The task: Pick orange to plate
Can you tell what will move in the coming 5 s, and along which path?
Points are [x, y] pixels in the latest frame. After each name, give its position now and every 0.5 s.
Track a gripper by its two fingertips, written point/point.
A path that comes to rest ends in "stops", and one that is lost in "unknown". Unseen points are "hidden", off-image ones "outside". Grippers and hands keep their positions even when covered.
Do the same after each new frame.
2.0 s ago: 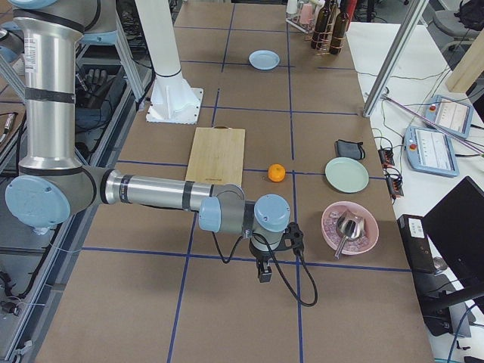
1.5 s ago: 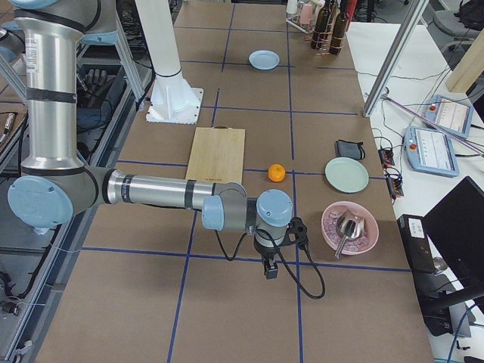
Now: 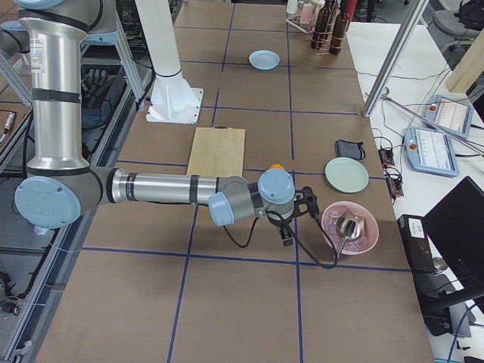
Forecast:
light blue plate: [264, 60] [264, 60] [264, 60] [264, 60] [264, 60] [267, 61] [282, 71] [279, 90] [273, 106] stops
robot's left gripper: [285, 3]/[277, 8] [276, 32]/[271, 37] [270, 46]/[269, 49] [268, 51]/[267, 53] [267, 53]/[267, 54] [269, 52]/[269, 53] [282, 60]/[283, 60] [282, 82]/[282, 82] [271, 94]/[272, 94] [268, 94]/[269, 96] [272, 66]/[270, 73]
robot's right gripper: [281, 198]/[289, 222] [279, 192]/[286, 215] [278, 195]/[284, 218] [277, 197]/[284, 221] [277, 199]/[283, 222] [277, 199]/[283, 222] [277, 199]/[283, 222] [276, 200]/[282, 223] [274, 201]/[280, 225] [275, 204]/[281, 227] [276, 191]/[284, 213]

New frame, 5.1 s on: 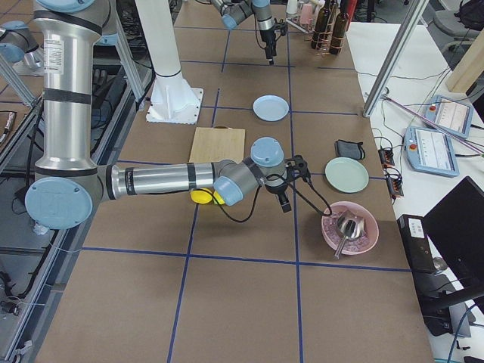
orange: hidden hidden hidden [277, 173] [277, 173] [277, 173] [277, 164] [278, 145] [279, 125] [277, 105] [275, 103]
robot's left gripper: [274, 59]/[272, 67] [288, 20]/[283, 28] outside/[274, 4] outside/[262, 1] stops
robot's right gripper: [277, 188]/[285, 210] [277, 176]/[287, 196] [279, 162]/[289, 181] [275, 154]/[283, 170] [277, 156]/[283, 170] [277, 163]/[284, 177] [275, 167]/[281, 180] [275, 165]/[280, 176] [279, 130]/[282, 140] [277, 99]/[278, 108] [275, 100]/[275, 107]

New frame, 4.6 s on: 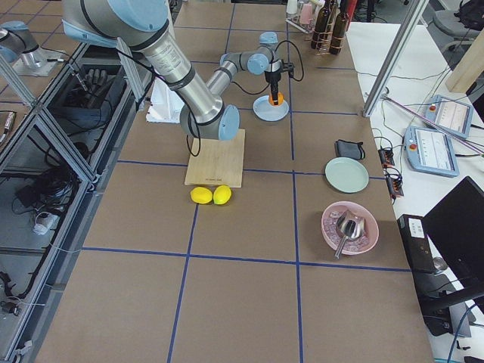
robot's right gripper: [276, 96]/[276, 105] [274, 102]/[274, 109] [273, 104]/[273, 111] [284, 96]/[285, 106] [302, 114]/[309, 128] [300, 158]/[311, 176] [272, 212]/[278, 236] [253, 233]/[254, 259] stops

